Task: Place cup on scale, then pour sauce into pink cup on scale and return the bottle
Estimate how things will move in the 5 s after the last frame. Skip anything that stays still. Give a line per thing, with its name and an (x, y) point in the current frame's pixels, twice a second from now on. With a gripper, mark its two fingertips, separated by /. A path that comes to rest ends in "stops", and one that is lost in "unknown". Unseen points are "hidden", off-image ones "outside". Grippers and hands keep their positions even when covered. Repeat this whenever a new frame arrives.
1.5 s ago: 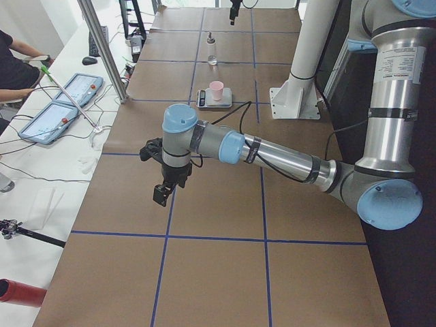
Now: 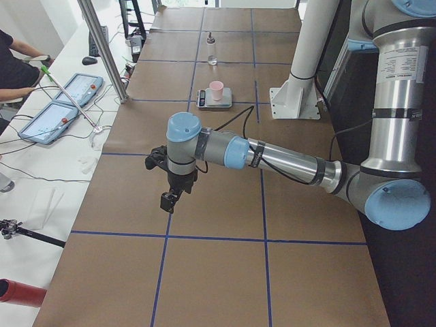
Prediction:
robot's left gripper: (170, 210)/(187, 193) (185, 226)/(199, 206) (198, 242)/(211, 220) (198, 243)/(210, 220) (196, 242)/(208, 220) (197, 241)/(205, 218) (191, 238)/(199, 215) (188, 237)/(196, 214) stops

